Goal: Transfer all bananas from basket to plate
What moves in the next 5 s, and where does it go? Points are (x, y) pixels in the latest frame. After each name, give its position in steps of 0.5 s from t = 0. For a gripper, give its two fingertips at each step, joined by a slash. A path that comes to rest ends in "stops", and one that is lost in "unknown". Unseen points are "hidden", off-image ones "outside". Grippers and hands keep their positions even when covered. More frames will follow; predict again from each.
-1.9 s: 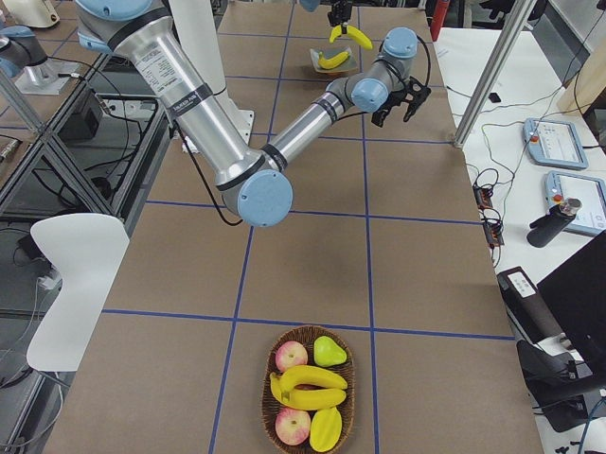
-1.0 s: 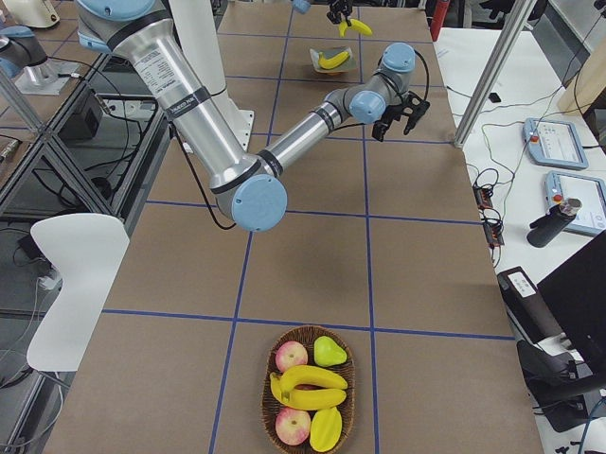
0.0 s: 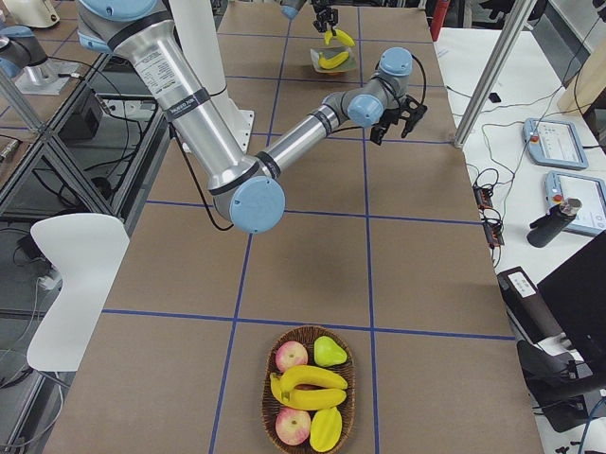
yellow banana: (339, 37) (337, 43) (334, 49) (333, 53) stops
robot's left gripper: (328, 39)/(334, 36) (325, 42)/(331, 39) (324, 43)/(330, 41) (320, 43)/(333, 37) (323, 45)/(337, 38) (336, 44)/(349, 37) (350, 40)/(363, 35) (354, 41)/(367, 36) stops
robot's right gripper: (393, 124)/(378, 143) (392, 128)/(377, 146) (392, 129)/(377, 148) (392, 129)/(377, 148) (393, 133)/(379, 152) (395, 167)/(384, 189) (381, 230)/(378, 257) (369, 305)/(367, 337) (349, 333)/(347, 366) (322, 340)/(326, 375) (310, 345)/(314, 379)

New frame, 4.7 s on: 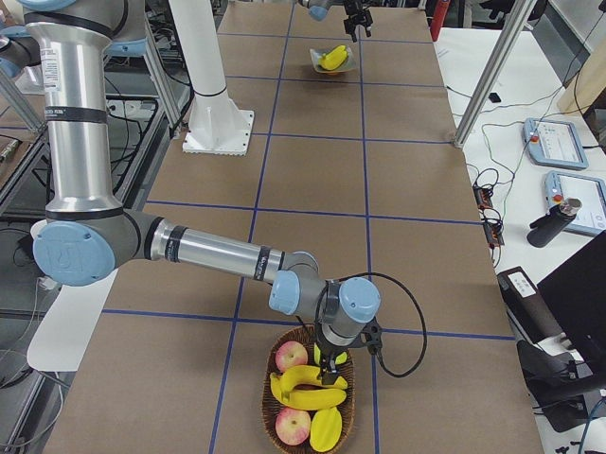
yellow banana: (312, 377) (312, 377) (312, 377) (311, 377) (309, 377) (311, 375) (316, 372) (320, 373) (344, 314) (372, 244) (382, 189)
robot's right gripper: (317, 341)/(321, 376) (308, 348)/(312, 380) (304, 355)/(307, 383) (304, 356)/(306, 384) (303, 362)/(305, 380) (302, 364)/(304, 380) (309, 359)/(311, 375) (313, 360)/(316, 376) (338, 336)/(342, 352) (380, 245)/(387, 258) (367, 167)/(374, 177)

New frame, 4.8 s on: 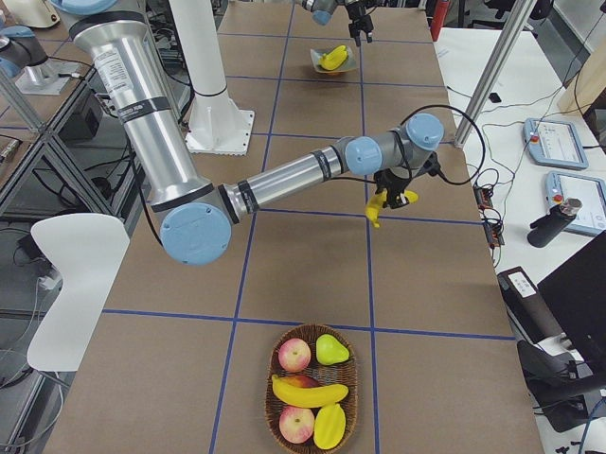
yellow banana: (388, 201) (373, 169) (358, 136) (349, 114) (345, 104) (341, 96) (339, 92) stops
robot's left gripper: (359, 46)/(369, 43) (360, 48)/(369, 42) (357, 54)/(368, 46) (351, 61)/(362, 54) (348, 70)/(358, 63) (342, 78)/(352, 72) (339, 85)/(349, 80) (339, 87)/(349, 81) (338, 90)/(348, 84) (339, 93)/(347, 88) (338, 95)/(346, 91)
robot's right gripper: (377, 192)/(384, 203) (353, 140)/(359, 150) (342, 123)/(348, 131) (339, 111)/(345, 118) (335, 101)/(340, 106) (330, 96)/(336, 101) (328, 91)/(334, 96) stops

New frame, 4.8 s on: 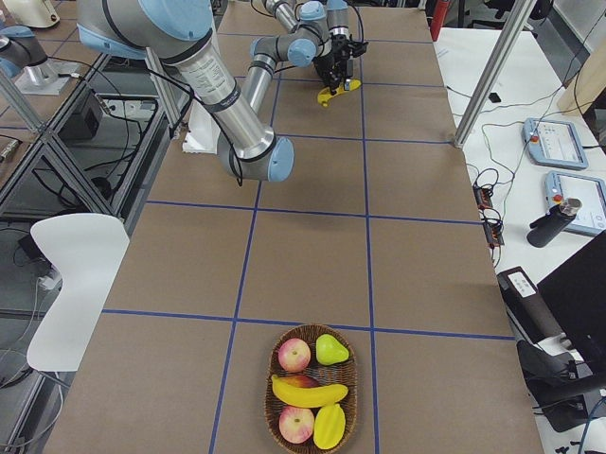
robot's left gripper: (338, 94)/(346, 91) (338, 95)/(345, 92) (338, 95)/(343, 93) (338, 96)/(343, 94) (338, 95)/(343, 94) (340, 88)/(345, 87) (349, 66)/(354, 65) (351, 57)/(355, 57) stops
robot's right gripper: (328, 89)/(333, 94) (328, 89)/(333, 94) (328, 89)/(333, 94) (325, 81)/(335, 93) (324, 76)/(335, 89) (339, 77)/(349, 94) (355, 98)/(364, 117) (357, 106)/(367, 124) stops

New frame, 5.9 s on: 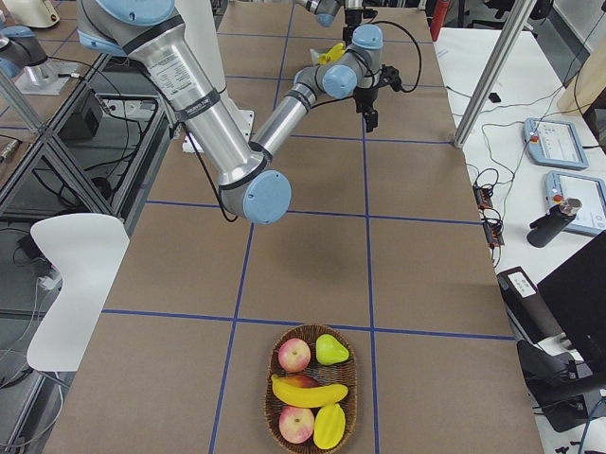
robot's left gripper: (347, 51)/(357, 51) (354, 49)/(363, 49) (357, 49)/(367, 49) (359, 49)/(368, 48) (359, 50)/(369, 49) stops
robot's right gripper: (359, 114)/(369, 132) (370, 160)/(382, 178) (374, 237)/(385, 262) (343, 308)/(348, 341) (298, 341)/(295, 377) (289, 376)/(283, 415) (295, 382)/(289, 421) (293, 379)/(285, 418) (289, 380)/(282, 418) (290, 376)/(284, 413) (289, 381)/(285, 409)

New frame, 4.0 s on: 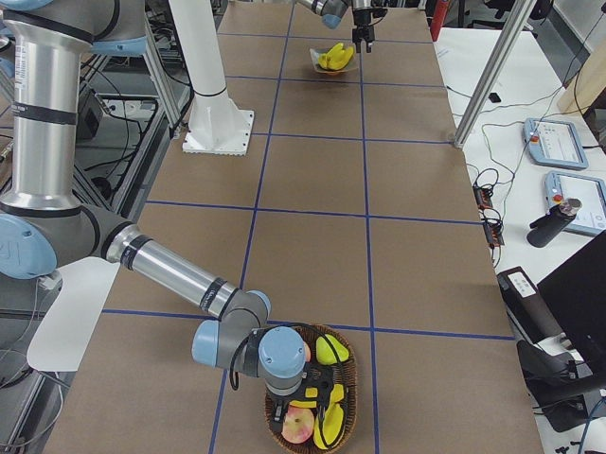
yellow banana: (307, 394) (308, 394) (309, 394) (310, 389) (311, 384) (338, 351) (368, 315) (398, 279) (400, 210) (391, 159) (377, 134)
robot's left gripper: (358, 53)/(367, 53) (358, 53)/(367, 53) (357, 53)/(367, 53) (357, 53)/(366, 53) (357, 53)/(366, 53) (356, 54)/(365, 54) (355, 55)/(364, 54) (355, 55)/(364, 55) (355, 55)/(364, 55) (360, 57)/(371, 55) (367, 57)/(381, 53)
robot's right gripper: (289, 380)/(282, 419) (290, 376)/(284, 413) (290, 380)/(285, 409) (291, 384)/(288, 403) (302, 374)/(299, 392) (305, 361)/(302, 379) (335, 333)/(333, 351) (387, 279)/(389, 295) (402, 193)/(403, 205) (383, 141)/(383, 152) (366, 116)/(364, 127)

